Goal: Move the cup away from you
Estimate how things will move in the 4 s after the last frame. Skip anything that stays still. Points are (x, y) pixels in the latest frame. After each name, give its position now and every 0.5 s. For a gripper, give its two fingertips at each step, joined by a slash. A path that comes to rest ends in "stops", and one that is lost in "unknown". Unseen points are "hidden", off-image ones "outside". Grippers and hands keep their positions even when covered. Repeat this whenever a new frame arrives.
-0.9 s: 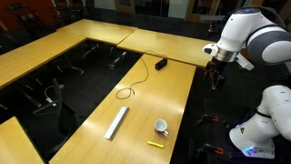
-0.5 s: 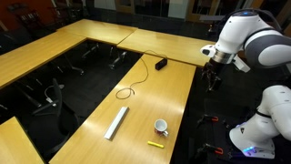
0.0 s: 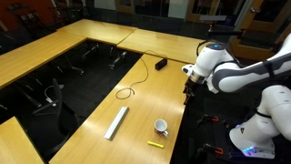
white and red mug: (161, 128) (161, 128) (161, 128) (161, 128) (161, 127) (162, 126) (161, 121) (157, 119) (153, 117)
gripper: (184, 93)/(185, 104) (172, 107)/(169, 116) (165, 116)/(161, 125) (162, 123)/(156, 131) (160, 127)/(156, 132) (159, 130)/(158, 131) (158, 124)/(157, 125) (154, 117)/(153, 118) (150, 117)/(150, 118)

